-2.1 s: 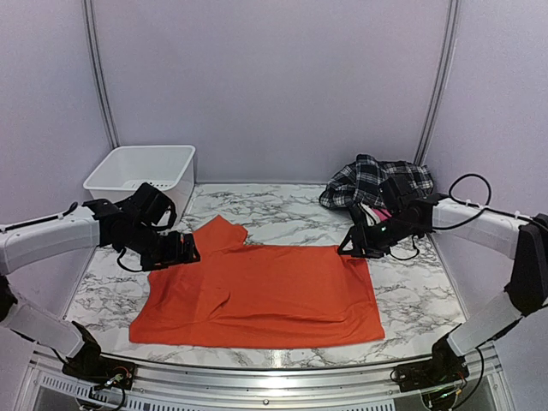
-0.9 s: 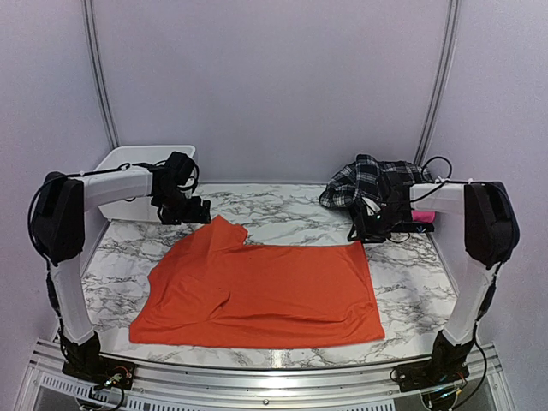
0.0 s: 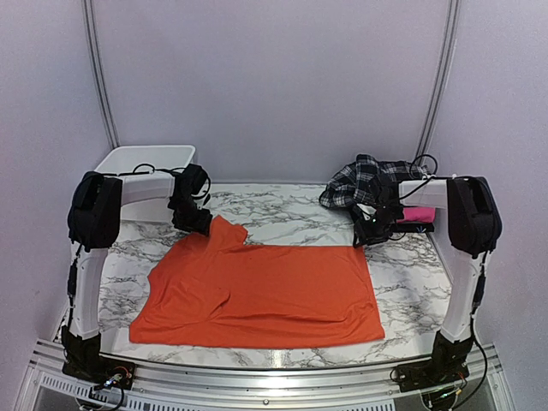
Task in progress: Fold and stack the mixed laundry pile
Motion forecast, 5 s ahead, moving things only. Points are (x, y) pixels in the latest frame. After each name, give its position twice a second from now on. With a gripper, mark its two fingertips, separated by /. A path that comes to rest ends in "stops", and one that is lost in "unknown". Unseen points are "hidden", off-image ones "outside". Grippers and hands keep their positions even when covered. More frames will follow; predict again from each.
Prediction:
orange t-shirt: (257, 290) (257, 290) (257, 290) (257, 290) (257, 290) (257, 289) (257, 288) (258, 293) (259, 302) stops
robot's left gripper: (191, 231)/(207, 234) (194, 231)/(205, 233) (193, 228)/(206, 231) (192, 226)/(203, 228) (202, 228)/(203, 228) (201, 225)/(201, 225) (191, 216)/(191, 216) (182, 231)/(182, 231) (176, 263)/(176, 263) (172, 274)/(172, 274) (165, 270)/(179, 269)
robot's right gripper: (355, 246)/(368, 245) (352, 247)/(360, 246) (355, 247)/(355, 247) (355, 247)/(355, 247) (355, 247)/(355, 247) (357, 246)/(357, 246) (361, 238)/(361, 238) (369, 247)/(369, 247) (373, 262)/(373, 262) (372, 272)/(372, 272) (369, 278)/(379, 279)

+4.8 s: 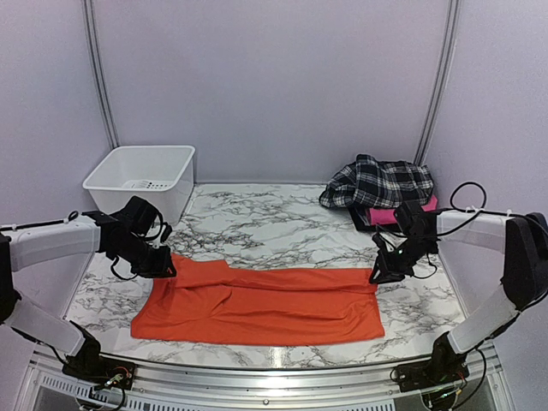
orange t-shirt: (259, 305) (259, 305) (259, 305) (259, 305) (259, 306) (259, 306) (259, 306) (254, 302) (247, 298) stops
robot's left gripper: (170, 274)/(176, 274) (176, 259)/(190, 258) (178, 272)/(192, 272) (175, 264)/(189, 264) (169, 261)/(183, 262) (180, 252)/(196, 253) (174, 247)/(188, 247) (167, 252)/(167, 252) (157, 249)/(157, 249) (150, 244)/(161, 242) (165, 252)/(177, 250)
robot's right gripper: (370, 281)/(375, 281) (358, 259)/(365, 261) (372, 270)/(388, 273) (382, 253)/(398, 258) (396, 263)/(418, 275) (386, 275)/(406, 290) (383, 270)/(403, 284) (382, 268)/(401, 282) (390, 269)/(412, 287) (366, 243)/(380, 252) (321, 264)/(332, 267)

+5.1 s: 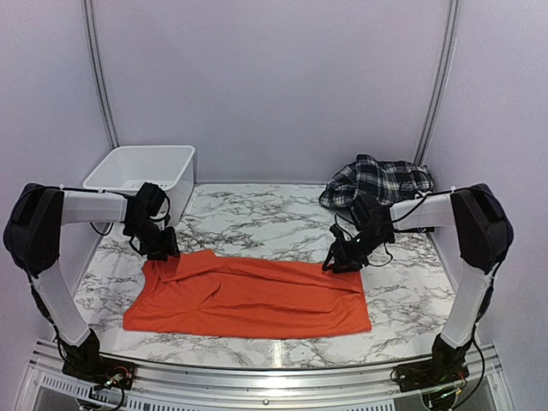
orange t-shirt: (247, 298) (257, 292) stops
robot's right gripper: (325, 268)/(335, 271) (331, 259)/(343, 262) (350, 210)/(374, 213) (265, 198)/(278, 200) (220, 245)/(229, 247) (214, 243)/(221, 246) (215, 242)/(225, 246) (216, 247)/(222, 250) (215, 248)/(215, 248) (218, 259)/(218, 259) (218, 258)/(218, 258)

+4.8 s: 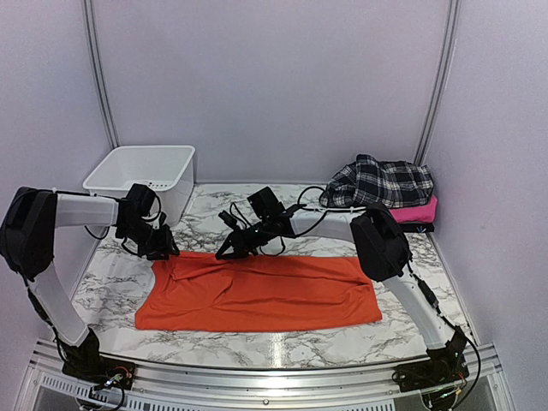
robot's left gripper: (169, 256)/(178, 253) (175, 260)/(175, 260) (176, 268)/(176, 268) (172, 286)/(172, 286) (166, 264)/(177, 262) (218, 259)/(229, 262) (227, 270)/(237, 276) (229, 275)/(240, 283) (229, 279)/(235, 283) (232, 281)/(232, 281) (232, 279)/(232, 279)
robot's right gripper: (218, 258)/(218, 258) (221, 263)/(221, 263) (227, 270)/(227, 270) (229, 290)/(229, 290) (258, 263)/(264, 262) (297, 277)/(304, 273) (315, 277)/(324, 272) (327, 282)/(336, 276) (340, 278)/(346, 275) (346, 277)/(346, 277) (356, 270)/(356, 270)

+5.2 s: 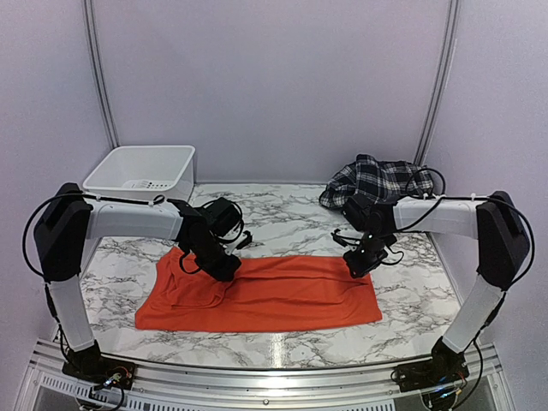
robot's left gripper: (232, 279)/(232, 279) (232, 279)/(232, 279) (232, 280)/(232, 280) (206, 253)/(215, 254) (158, 255)/(163, 252) (169, 261)/(169, 261) (170, 262)/(170, 262) (171, 260)/(171, 260) stops
robot's right gripper: (353, 275)/(359, 271) (354, 281)/(360, 277) (365, 274)/(365, 274) (354, 276)/(365, 270) (279, 234)/(289, 229) (183, 265)/(190, 258) (172, 296)/(181, 285) (171, 299)/(181, 286) (179, 299)/(179, 298) (171, 289)/(171, 289) (167, 300)/(171, 294)

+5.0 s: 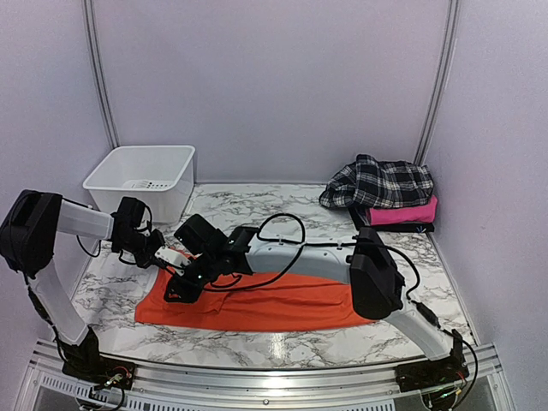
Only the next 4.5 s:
orange t-shirt: (258, 293) (257, 292) (257, 291) (256, 289) (260, 288) (267, 286) (273, 285) (273, 281) (268, 275) (262, 268)
robot's left gripper: (168, 258)/(168, 258) (145, 244)/(153, 239) (172, 257)/(178, 255) (167, 249)/(175, 247) (184, 271)/(193, 271) (215, 242)/(223, 242) (229, 211)/(239, 212) (220, 246)/(228, 246) (225, 211)/(235, 210) (229, 209)/(240, 209)
robot's right gripper: (167, 300)/(171, 294) (224, 242)/(233, 235) (313, 273)/(324, 270) (321, 276)/(331, 273) (318, 271)/(328, 268) (338, 303)/(348, 302) (318, 280)/(328, 278) (325, 309)/(330, 308) (291, 289)/(298, 288) (304, 310)/(308, 309)

